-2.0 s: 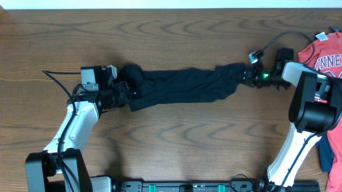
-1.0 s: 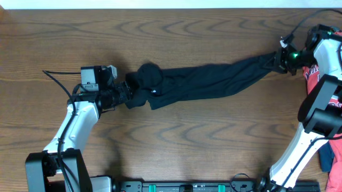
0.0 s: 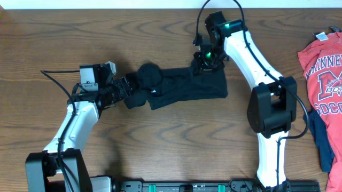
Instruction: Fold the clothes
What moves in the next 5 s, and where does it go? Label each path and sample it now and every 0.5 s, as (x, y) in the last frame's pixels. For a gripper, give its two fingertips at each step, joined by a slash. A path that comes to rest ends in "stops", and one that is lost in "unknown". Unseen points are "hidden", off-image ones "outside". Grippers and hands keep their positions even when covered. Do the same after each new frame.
black garment: (179, 84) (177, 85) (177, 85) (177, 84) (176, 80) (178, 79) (183, 81) (200, 84) (206, 86) (195, 87) (188, 86)
robot's left gripper: (123, 89)/(134, 84) (116, 90)/(130, 83) (124, 99)/(132, 89) (130, 76)/(130, 76) (124, 62)/(124, 62) (152, 58)/(152, 58) (179, 67)/(179, 67) (203, 81)/(204, 81) (203, 80)/(203, 80) (187, 71)/(187, 71) (163, 67)/(163, 66)
robot's right gripper: (195, 74)/(199, 73) (182, 69)/(201, 66) (191, 45)/(212, 39) (194, 52)/(216, 46) (195, 57)/(218, 52) (197, 60)/(220, 55) (208, 58)/(233, 54) (235, 50)/(263, 52) (242, 61)/(249, 62) (237, 88)/(238, 88) (232, 86)/(239, 86)

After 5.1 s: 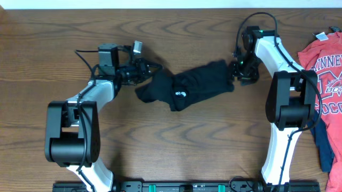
black garment: (187, 86) (179, 79) (175, 71) (178, 74) (185, 76) (186, 77) stops
robot's left gripper: (161, 66)/(161, 66) (136, 58)/(136, 58) (137, 39)/(137, 39) (174, 46)/(175, 46) (202, 61)/(203, 61) (201, 69)/(202, 69) (216, 83)/(216, 83) (212, 85)/(224, 86) (220, 68)/(229, 70) (173, 53)/(183, 49) (161, 68)/(172, 64)
robot's right gripper: (227, 82)/(241, 84) (224, 67)/(239, 69) (214, 68)/(219, 68) (205, 69)/(211, 70) (204, 70)/(211, 71) (210, 71)/(219, 72) (232, 67)/(242, 69) (235, 59)/(246, 61) (235, 59)/(246, 61) (233, 60)/(245, 61) (210, 52)/(223, 50)

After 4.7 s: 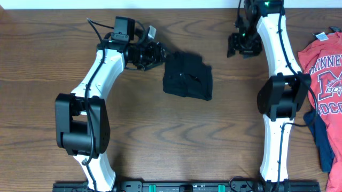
black garment: (188, 76) (188, 77) (189, 77) (193, 78) (198, 78) (201, 79) (177, 64) (115, 50) (50, 54) (18, 77) (14, 94)
robot's left gripper: (163, 62)/(173, 58) (160, 77)/(172, 73) (165, 80)/(180, 75) (170, 77)/(184, 72) (183, 81)/(194, 77) (188, 80)/(189, 80) (171, 70)/(173, 69) (100, 48)/(101, 46) (34, 64)/(34, 61) (5, 93)/(5, 91) (3, 110)/(2, 108)
robot's right gripper: (227, 54)/(241, 55) (200, 55)/(213, 53) (200, 55)/(213, 52) (200, 55)/(213, 52) (201, 58)/(213, 55) (203, 58)/(213, 56) (203, 58)/(213, 56) (203, 59)/(213, 57) (203, 63)/(212, 62) (195, 67)/(204, 65) (189, 71)/(197, 68)

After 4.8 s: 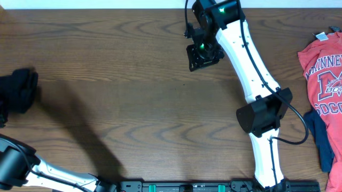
black garment: (15, 92) (13, 96) (11, 101) (11, 105) stops
robot's left gripper: (6, 105)/(5, 102) outside (1, 122)/outside (6, 143)/outside (3, 143)/outside outside (1, 131)/outside (17, 81)/(17, 55) (82, 52)/(95, 36) (125, 52)/(148, 47) (125, 66)/(152, 67)
robot's right gripper: (191, 69)/(200, 67) (187, 71)/(195, 69) (183, 73)/(199, 68) (180, 73)/(201, 68) (180, 73)/(201, 67) (178, 73)/(202, 67) (177, 70)/(200, 64) (187, 65)/(211, 58) (246, 52)/(274, 55) (265, 48)/(293, 55) (274, 35)/(308, 41)

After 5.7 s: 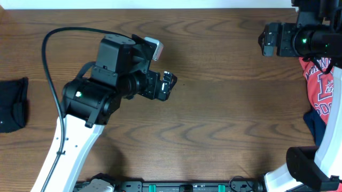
robot's left gripper: (149, 67)/(176, 78) (133, 82)/(162, 94) (82, 109)/(121, 119) (77, 113)/(117, 123) (77, 115)/(116, 125) (30, 93)/(77, 87) (40, 119)/(80, 110) (77, 114)/(105, 106) (86, 117)/(112, 109) stops
robot's right gripper: (259, 39)/(296, 40) (248, 49)/(284, 48) (250, 63)/(290, 57) stops

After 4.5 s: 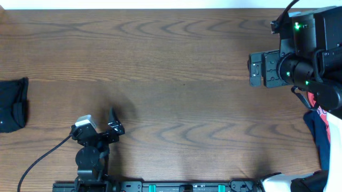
robot's right gripper: (249, 62)/(289, 57) (249, 63)/(289, 57) (263, 44)/(308, 41) (295, 72)/(338, 80) (273, 99)/(307, 104) (263, 104)/(292, 109) (256, 107)/(283, 111) stops

